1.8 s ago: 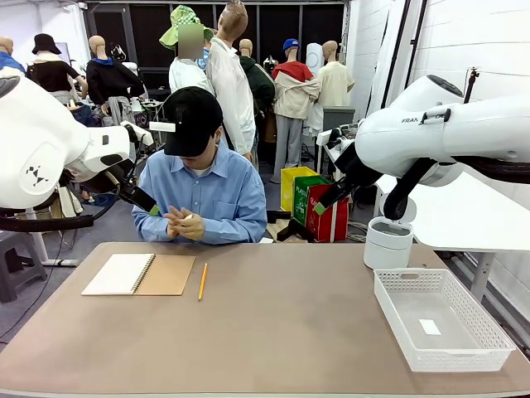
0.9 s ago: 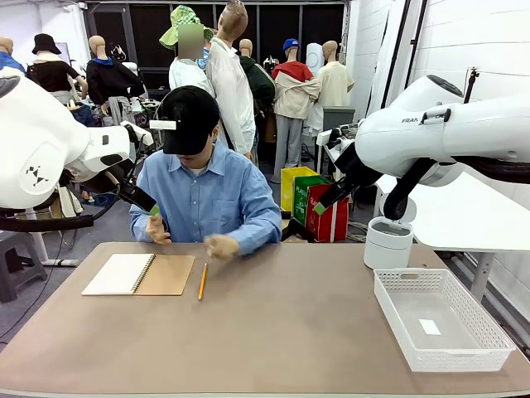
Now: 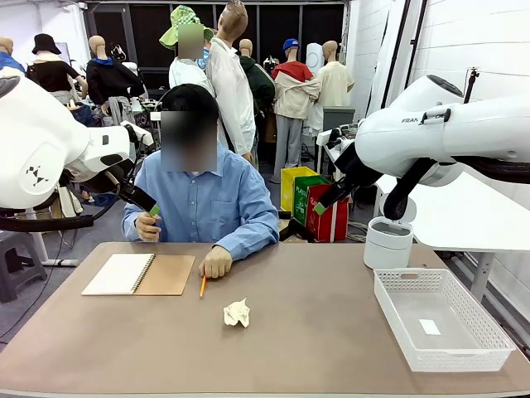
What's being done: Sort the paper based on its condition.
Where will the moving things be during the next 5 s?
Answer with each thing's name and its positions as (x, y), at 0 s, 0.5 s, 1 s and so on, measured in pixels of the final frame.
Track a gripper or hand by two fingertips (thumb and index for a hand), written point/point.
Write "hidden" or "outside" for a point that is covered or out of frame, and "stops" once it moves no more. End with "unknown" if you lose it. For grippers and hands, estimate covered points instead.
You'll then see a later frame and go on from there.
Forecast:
orange pencil: (204, 280) (157, 231) (108, 235) (99, 250) (106, 259) (104, 259) (104, 257) (106, 255) (109, 255) (112, 258) (115, 260)
hand on the left: (157, 218)/(160, 230) (156, 231)/(157, 244) (113, 246)/(112, 250) (112, 263)/(118, 268) (119, 274)/(122, 279) (117, 274)/(121, 278) (115, 271)/(118, 277) (119, 272)/(122, 276) (123, 275)/(127, 277) (125, 279)/(129, 279) (126, 281)/(130, 281)
hand on the right: (201, 270)/(208, 276) (158, 221)/(161, 231) (145, 253)/(137, 269) (140, 259)/(132, 273) (140, 260)/(132, 274) (140, 260)/(132, 274) (140, 260)/(132, 274) (139, 260)/(132, 275) (140, 259)/(131, 277) (142, 258)/(131, 280) (144, 256)/(131, 283)
robot's right gripper: (338, 200)/(318, 211) (338, 200)/(318, 211) (338, 200)/(318, 211) (323, 205)/(304, 218) (299, 221)/(281, 235) (296, 222)/(278, 237) (296, 222)/(278, 237) (276, 247)/(257, 264) (255, 271)/(236, 288) (253, 272)/(234, 289) (252, 278)/(232, 294)

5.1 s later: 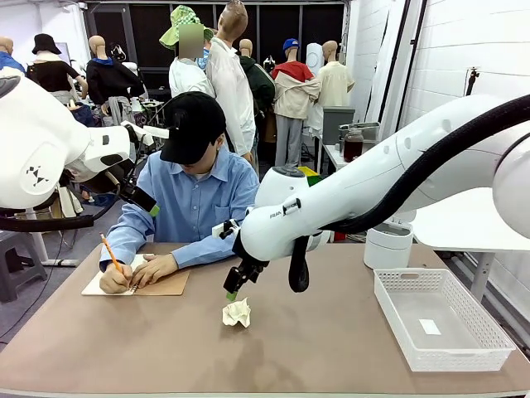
crumpled paper ball: (237, 313) (237, 313) (237, 313) (237, 313) (237, 313) (236, 313) (236, 313) (234, 313) (232, 312) (231, 311) (262, 280)
orange pencil: (115, 260) (114, 260) (113, 260) (112, 260) (112, 260) (111, 259) (110, 259) (108, 259) stops
hand on the left: (126, 281)/(130, 281) (125, 281)/(129, 281) (125, 281)/(129, 282) (124, 280)/(128, 282) (124, 280)/(128, 281) (123, 279)/(127, 281) (122, 279)/(126, 281) (119, 279)/(123, 282) stops
robot's right gripper: (251, 282)/(229, 298) (243, 292)/(219, 307) (244, 294)/(218, 309) (246, 296)/(220, 311) (248, 299)/(221, 314) (247, 306)/(221, 321) (245, 307)/(218, 322) (240, 312)/(222, 322) (233, 315)/(227, 318) (232, 313)/(231, 314) (262, 283)/(261, 283)

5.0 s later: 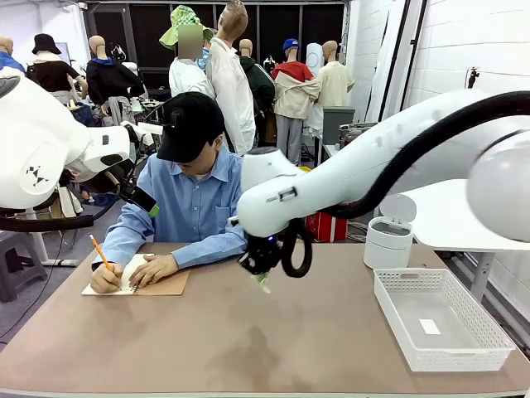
crumpled paper ball: (262, 280) (300, 262) (311, 254) (314, 250) (352, 228) (379, 222) (379, 221) (388, 216) (395, 217) stops
robot's right gripper: (262, 283)/(261, 283) (306, 260)/(304, 261) (308, 260)/(307, 260) (314, 253)/(312, 253) (354, 228)/(352, 228) (380, 222)/(379, 223) (377, 221)/(376, 222) (387, 214)/(386, 215) (394, 213)/(393, 213) (398, 215)/(398, 216) (394, 221)/(393, 221)

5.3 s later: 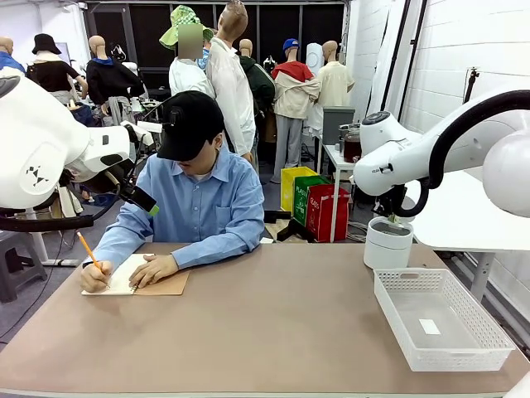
hand on the left: (104, 279)/(108, 281) (106, 279)/(109, 282) (107, 280)/(111, 282) (107, 280)/(110, 282) (102, 279)/(106, 282) (100, 279)/(105, 281) (97, 280)/(102, 282) stops
robot's right gripper: (394, 220)/(393, 221) (395, 222)/(394, 223) (399, 219)/(389, 227) (403, 210)/(383, 226) (401, 209)/(380, 223) (401, 209)/(380, 223) (401, 209)/(380, 223) (397, 207)/(376, 221) (356, 199)/(335, 213) (332, 201)/(312, 215) (325, 210)/(309, 225)

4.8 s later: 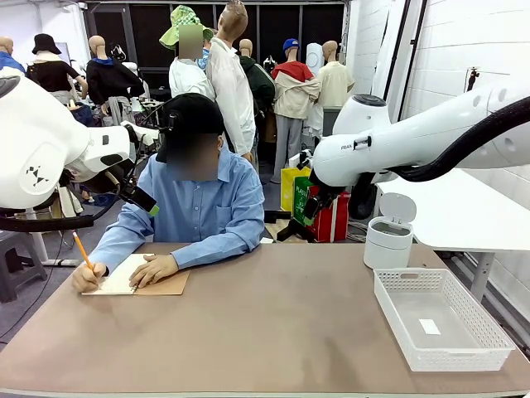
orange pencil: (87, 260) (81, 260) (82, 260) (82, 260) (81, 260) (81, 259) (81, 259) (80, 259) (79, 259) (95, 259) (115, 259)
hand on the left: (94, 279)/(99, 281) (92, 280)/(97, 282) (91, 279)/(96, 282) (90, 279)/(95, 282) (90, 279)/(94, 283) (89, 279)/(93, 283) (87, 279)/(92, 282) (86, 280)/(91, 282) (85, 280)/(90, 282) (91, 274)/(97, 276) (100, 266)/(107, 269)
hand on the right: (144, 257)/(129, 283) (144, 257)/(129, 283) (144, 257)/(129, 283) (144, 257)/(129, 283) (144, 257)/(129, 283) (144, 257)/(129, 283) (144, 257)/(129, 283) (144, 257)/(129, 283) (144, 257)/(129, 283) (143, 254)/(132, 276) (142, 251)/(137, 268)

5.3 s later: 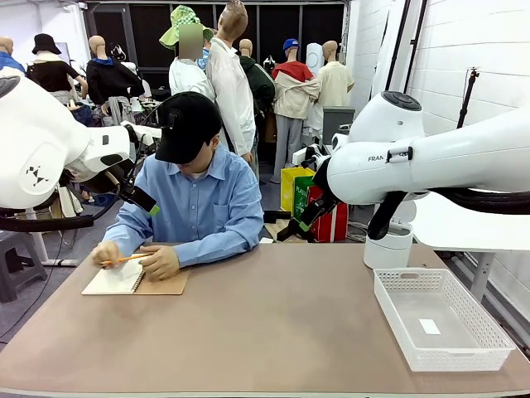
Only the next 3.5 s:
orange pencil: (127, 259) (171, 272) (197, 279) stops
white notebook page: (118, 274) (118, 274) (118, 274) (119, 272) (125, 265) (137, 257) (151, 244) (135, 246)
hand on the left: (105, 261)/(113, 265) (119, 273)/(122, 278) (128, 278)/(127, 286) (131, 274)/(128, 284) (138, 270)/(131, 282) (151, 252)/(149, 267) (166, 236)/(169, 249) (152, 247)/(145, 261)
hand on the right: (141, 249)/(139, 263) (174, 265)/(178, 271) (181, 275)/(186, 280) (149, 276)/(147, 289) (145, 279)/(141, 291) stops

